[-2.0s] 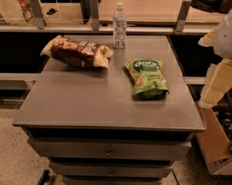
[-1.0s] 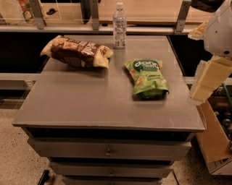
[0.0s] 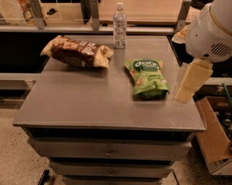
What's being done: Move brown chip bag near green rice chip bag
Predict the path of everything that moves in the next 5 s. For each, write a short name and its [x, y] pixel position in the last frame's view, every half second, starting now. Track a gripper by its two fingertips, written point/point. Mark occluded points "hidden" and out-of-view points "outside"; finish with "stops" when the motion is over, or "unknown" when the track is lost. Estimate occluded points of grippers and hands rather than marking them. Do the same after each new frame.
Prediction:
robot gripper: [177, 104]/[173, 39] [151, 106]/[151, 41] [125, 107]/[128, 41] [110, 100]/[117, 38] [98, 93]/[111, 35] [95, 94]/[108, 38] [88, 99]/[102, 45] [75, 103]/[89, 52] [69, 101]/[83, 55] [71, 96]/[85, 52] [72, 90]/[84, 49]

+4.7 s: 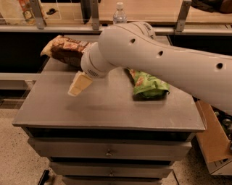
brown chip bag: [77, 53] [77, 53] [77, 53] [77, 53] [77, 53] [76, 53] [77, 51] [79, 49] [88, 50] [103, 53] [115, 55]
robot gripper: [72, 94]/[85, 52] [71, 89]/[84, 47] [71, 83]/[82, 43] [75, 82]/[84, 43] [78, 78]/[86, 44] [81, 70]/[87, 48] [84, 61]/[88, 46] [88, 55]/[90, 40] [98, 56]/[100, 40] [111, 59]/[114, 43] [123, 61]/[126, 44]

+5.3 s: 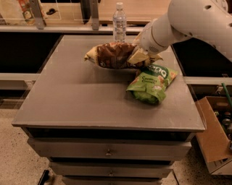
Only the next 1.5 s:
brown chip bag: [123, 56] [127, 56] [128, 57] [127, 60]
robot gripper: [130, 62]/[134, 44] [134, 61]/[137, 44] [134, 60]/[138, 45] [134, 70]/[142, 32]

